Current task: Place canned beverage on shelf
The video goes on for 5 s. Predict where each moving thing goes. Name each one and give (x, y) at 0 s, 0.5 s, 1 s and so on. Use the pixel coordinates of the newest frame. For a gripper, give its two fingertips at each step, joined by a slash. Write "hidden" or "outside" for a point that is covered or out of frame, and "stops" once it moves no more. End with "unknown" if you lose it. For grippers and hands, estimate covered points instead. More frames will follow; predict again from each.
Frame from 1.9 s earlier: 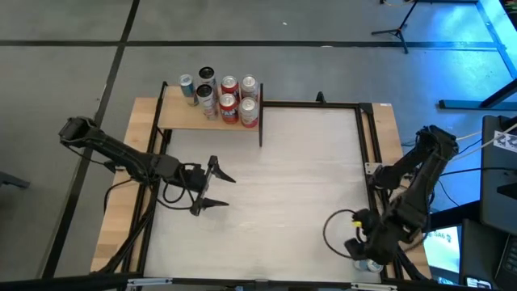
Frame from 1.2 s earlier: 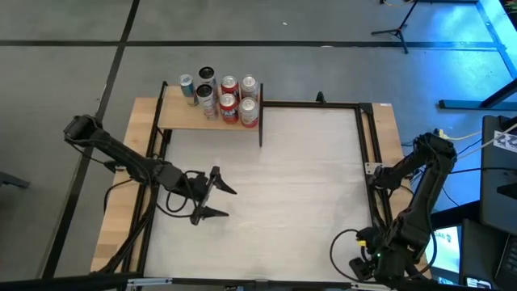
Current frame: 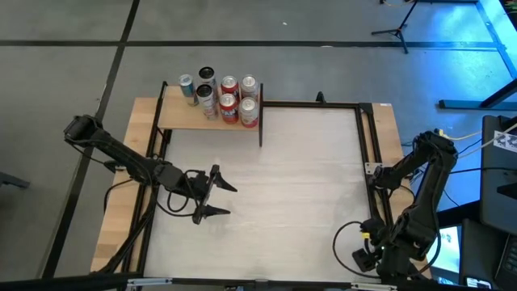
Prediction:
slim blue and silver can: hidden hidden hidden hidden hidden (285, 212) (296, 181) (287, 193) stops
robot's left gripper: (238, 192)/(231, 212) (238, 192)/(231, 212) (238, 192)/(231, 212) (238, 192)/(231, 212) (238, 192)/(231, 212) (238, 190)/(232, 210) (237, 191)/(232, 211) (237, 190)/(233, 210) (237, 190)/(233, 210) (244, 192)/(241, 211) (269, 212)/(263, 230)
robot's right gripper: (363, 263)/(381, 255) (362, 260)/(380, 251) (363, 264)/(381, 255) (366, 265)/(379, 259) (339, 254)/(347, 246) (296, 217)/(300, 207) (292, 189)/(300, 180) (287, 196)/(293, 187) (288, 199)/(298, 182) (309, 189)/(319, 169) (302, 186)/(314, 170)

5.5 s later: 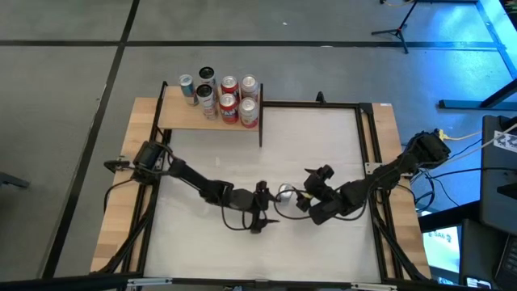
slim blue and silver can: (284, 194) (283, 193) (283, 192) (283, 192) (283, 192) (283, 192) (267, 187) (212, 157) (185, 126) (186, 116) (187, 110)
robot's left gripper: (281, 204)/(279, 222) (279, 196)/(280, 214) (271, 196)/(271, 215) (278, 176)/(279, 195) (290, 177)/(291, 195) (288, 181)/(288, 197) (282, 184)/(281, 195) (215, 147)/(216, 160) (186, 115)/(190, 127) (188, 105)/(192, 117) (188, 99)/(193, 110)
robot's right gripper: (293, 186)/(305, 170) (291, 192)/(302, 175) (290, 205)/(298, 187) (300, 221)/(307, 201) (308, 230)/(313, 208) (308, 228)/(313, 207) (307, 229)/(313, 208) (306, 227)/(311, 206) (300, 219)/(307, 199) stops

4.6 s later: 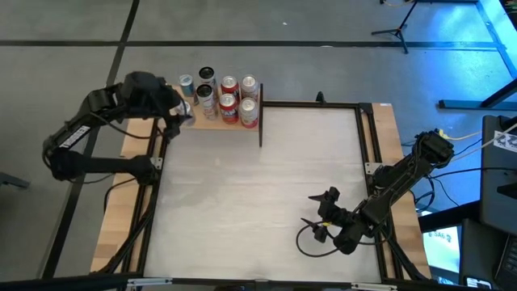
robot's left gripper: (188, 103)/(191, 115) (189, 98)/(193, 108) (192, 98)/(196, 108) (191, 94)/(195, 105) (188, 92)/(194, 104) (187, 88)/(195, 103) (179, 82)/(188, 99) (196, 123)/(193, 140) (213, 145)/(212, 155) (215, 159)/(214, 164) (210, 155)/(210, 160)
robot's right gripper: (301, 218)/(309, 198) (301, 218)/(309, 198) (301, 216)/(309, 196) (300, 215)/(309, 195) (300, 214)/(309, 195) (300, 214)/(309, 195) (300, 214)/(309, 195) (290, 208)/(299, 189) (285, 190)/(287, 183) (288, 188)/(288, 187) (301, 180)/(301, 179)

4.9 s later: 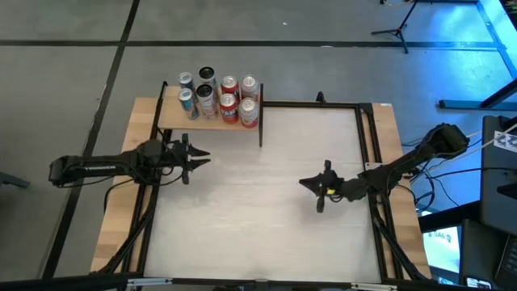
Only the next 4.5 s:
robot's right gripper: (299, 182)/(299, 181) (308, 182)/(308, 181) (309, 173)/(309, 173) (320, 150)/(320, 150) (324, 151)/(324, 150) stops

